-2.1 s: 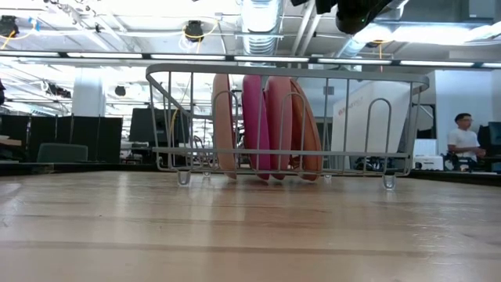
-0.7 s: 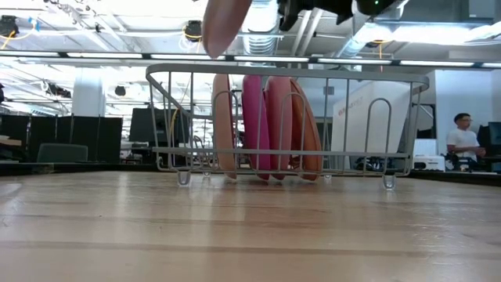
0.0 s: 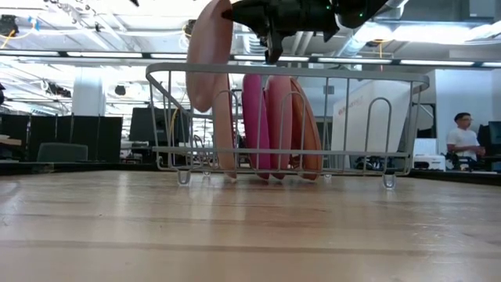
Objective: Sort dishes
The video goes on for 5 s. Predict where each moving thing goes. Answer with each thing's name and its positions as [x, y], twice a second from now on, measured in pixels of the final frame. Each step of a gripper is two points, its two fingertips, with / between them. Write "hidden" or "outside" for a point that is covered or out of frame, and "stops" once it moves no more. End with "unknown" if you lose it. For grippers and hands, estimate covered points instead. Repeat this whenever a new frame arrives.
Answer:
peach plate: [209, 54] [203, 64] [202, 68] [206, 73] [197, 81] [195, 86] [196, 95] [197, 100] [199, 105] stops
magenta plate: [256, 126] [256, 126] [256, 126] [256, 126] [264, 126] [267, 126] [271, 126] stops
coral red plate: [279, 127] [279, 127] [279, 127] [279, 127] [285, 127] stops
robot's left gripper: [140, 7]/[155, 1] [128, 80]/[146, 78] [145, 127]/[163, 120] [160, 128]/[177, 118] [165, 130]/[181, 119] stops
robot's right gripper: [224, 10]/[224, 10] [219, 24]/[219, 24] [214, 25]/[214, 25] [213, 25]/[213, 25] [200, 27]/[200, 27] [200, 34]/[200, 34] [198, 41]/[198, 41] [199, 45]/[199, 45] [199, 48]/[201, 52] [198, 47]/[201, 52] [194, 35]/[201, 53]

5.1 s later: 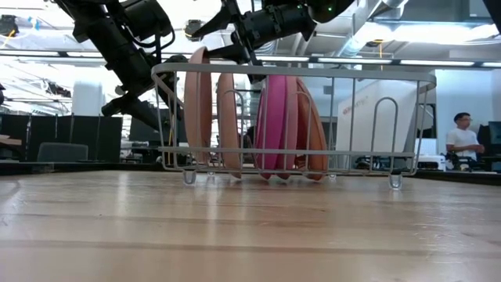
peach plate: [198, 106] [200, 112] [194, 120] stops
robot's left gripper: [165, 129]/[182, 119] [165, 129]/[182, 119] [165, 129]/[182, 119] [165, 129]/[181, 118] [165, 101]/[179, 85] [186, 20]/[193, 3] outside outside outside outside [185, 27]/[185, 27]
robot's right gripper: [194, 33]/[200, 52] [196, 36]/[206, 60] [194, 27]/[204, 54] outside outside outside/[333, 13] outside/[368, 4] outside outside outside [411, 24]/[411, 24]

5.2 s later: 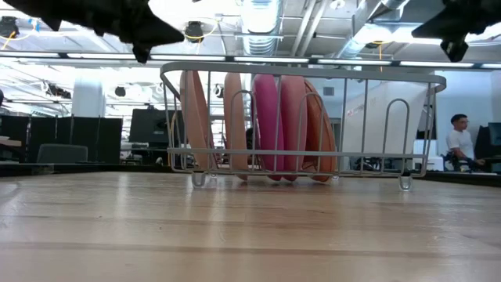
robot's left gripper: [184, 38]/[184, 38] [176, 48]/[176, 48] [169, 19]/[169, 19] [174, 43]/[174, 43] [170, 70]/[170, 70] [163, 84]/[163, 84] [159, 86]/[159, 86] [154, 74]/[154, 74] [142, 69]/[142, 69] [136, 74]/[136, 74] [136, 74]/[136, 74]
robot's right gripper: [408, 37]/[408, 37] [424, 26]/[424, 26] [403, 21]/[403, 21] [383, 65]/[383, 65] [385, 71]/[385, 71] [390, 74]/[390, 74] [393, 73]/[393, 73] stops

